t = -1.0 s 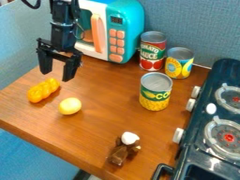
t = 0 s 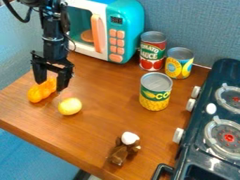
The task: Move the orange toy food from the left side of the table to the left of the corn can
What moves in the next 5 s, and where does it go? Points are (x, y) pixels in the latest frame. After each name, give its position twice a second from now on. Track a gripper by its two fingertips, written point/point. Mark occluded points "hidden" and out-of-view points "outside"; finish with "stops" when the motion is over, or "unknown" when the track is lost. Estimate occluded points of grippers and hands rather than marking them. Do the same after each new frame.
orange toy food: (43, 91) (43, 91) (43, 91) (40, 91) (35, 90) (44, 85) (60, 79) (89, 72) (94, 71) (103, 84) (107, 90)
black robot gripper: (41, 83)/(61, 91) (31, 78)/(52, 85) (28, 79)/(49, 85) (28, 87)/(48, 93) (26, 88)/(46, 95) (36, 84)/(55, 90) (52, 77)/(71, 83) (80, 71)/(99, 77) (85, 70)/(104, 76) (95, 82)/(113, 89) (97, 89)/(117, 96)

